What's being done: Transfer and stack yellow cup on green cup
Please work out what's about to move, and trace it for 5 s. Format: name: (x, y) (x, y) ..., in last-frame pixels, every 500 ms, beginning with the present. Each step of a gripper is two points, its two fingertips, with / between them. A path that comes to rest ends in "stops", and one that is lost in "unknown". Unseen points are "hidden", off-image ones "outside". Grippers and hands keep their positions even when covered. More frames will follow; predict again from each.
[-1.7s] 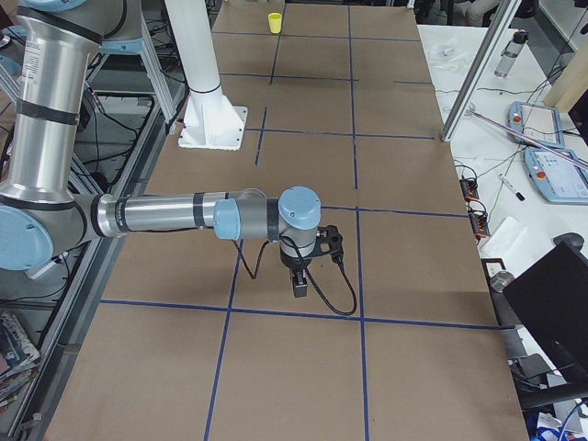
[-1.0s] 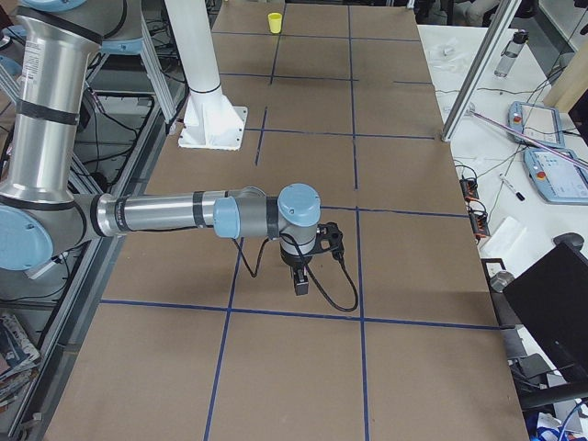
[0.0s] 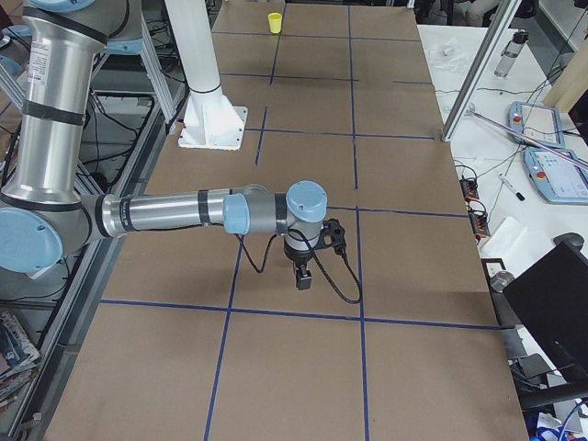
robot's left gripper: outside/(305, 3) (305, 5)/(307, 10) (301, 12)/(307, 21) (297, 21)/(305, 32) (288, 29)/(299, 40) (271, 25)/(285, 33) (266, 23)/(281, 27) (264, 21)/(279, 23) stops

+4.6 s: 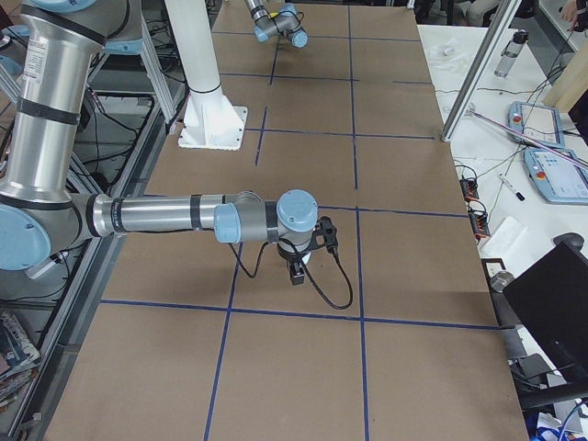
yellow cup: (275, 23) (275, 23) (275, 22) (274, 21) (274, 21) hidden hidden hidden hidden (350, 29) (355, 48)
robot's left gripper: (265, 25)/(278, 25) (263, 24)/(277, 23) (262, 25)/(276, 23) (262, 24)/(274, 23) (262, 24)/(272, 23) (262, 21)/(272, 20) (276, 13)/(287, 14) (299, 10)/(310, 13) (328, 17)/(337, 21) (346, 25)/(353, 33) (355, 43)/(359, 53)
robot's right gripper: (286, 248)/(294, 277) (287, 247)/(294, 276) (287, 246)/(294, 276) (287, 243)/(295, 273) (287, 242)/(295, 271) (287, 240)/(295, 269) (288, 238)/(297, 267) (289, 237)/(298, 265) (290, 235)/(299, 264) (290, 233)/(299, 262) (290, 230)/(299, 259)

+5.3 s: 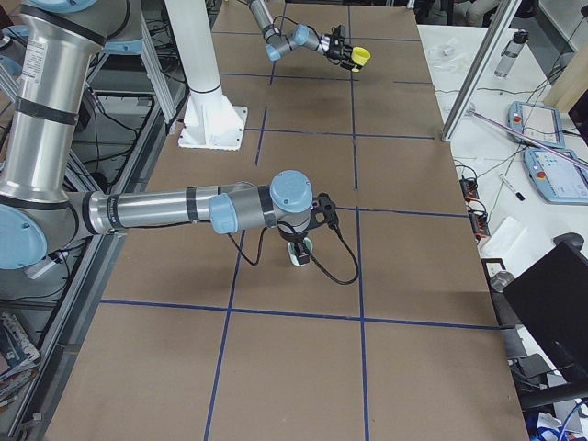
yellow cup: (358, 59) (347, 72) (334, 79) (321, 82) (316, 85) (311, 89) (307, 92) (306, 92) stops
robot's left gripper: (356, 58)/(356, 68) (349, 75)/(344, 82) (338, 86)/(328, 91) (324, 89)/(311, 92) (321, 90)/(307, 94) (318, 93)/(304, 97) (313, 97)/(299, 101) stops
robot's right gripper: (290, 228)/(300, 257) (287, 224)/(300, 251) (295, 204)/(309, 229) (313, 165)/(325, 189) (313, 117)/(321, 140) (310, 93)/(315, 115) (311, 85)/(314, 106) (305, 85)/(308, 105) (305, 87)/(308, 107) stops

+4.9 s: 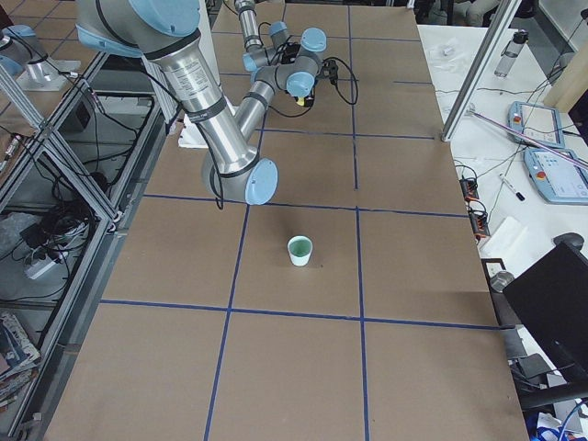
yellow cup: (302, 93) (302, 93) (305, 94) (315, 98) (325, 103) (327, 139) (326, 178) (321, 212) (315, 222) (309, 231) (303, 240)
robot's right gripper: (303, 89)/(305, 107) (303, 96)/(304, 102) (304, 98)/(305, 99) (308, 99)/(308, 100) (321, 108)/(321, 109) (327, 143)/(326, 144) (322, 185)/(321, 185) (314, 223)/(313, 224) (302, 237)/(302, 238) (298, 242)/(297, 243) (297, 245)/(297, 246)

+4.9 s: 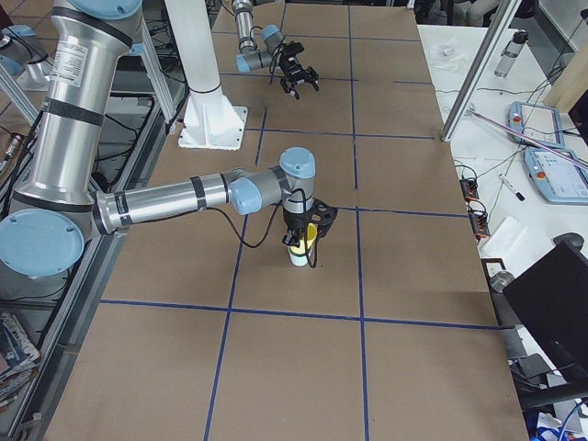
robot's left gripper: (314, 91)/(296, 99) (314, 92)/(296, 99) (314, 92)/(296, 100) (326, 91)/(311, 102) (354, 78)/(344, 90) (365, 51)/(358, 65) (366, 15)/(359, 26) outside outside outside outside
robot's right gripper: (297, 245)/(297, 246) (297, 245)/(297, 246) (300, 243)/(296, 249) (307, 223)/(295, 245) (310, 228)/(300, 252) (310, 233)/(300, 259) (308, 255)/(302, 284) (303, 266)/(302, 296) (302, 267)/(301, 298) (298, 270)/(297, 301) (291, 275)/(290, 307)

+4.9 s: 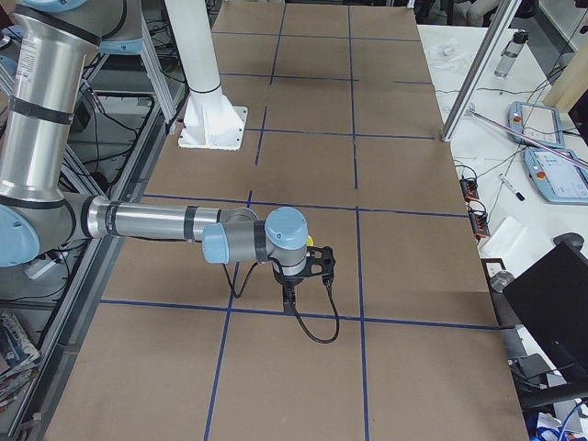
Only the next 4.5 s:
robot's right gripper: (291, 275)/(291, 306) (289, 279)/(289, 310) (288, 270)/(287, 301) (286, 261)/(289, 291) (283, 263)/(289, 293) (280, 267)/(285, 297) stops

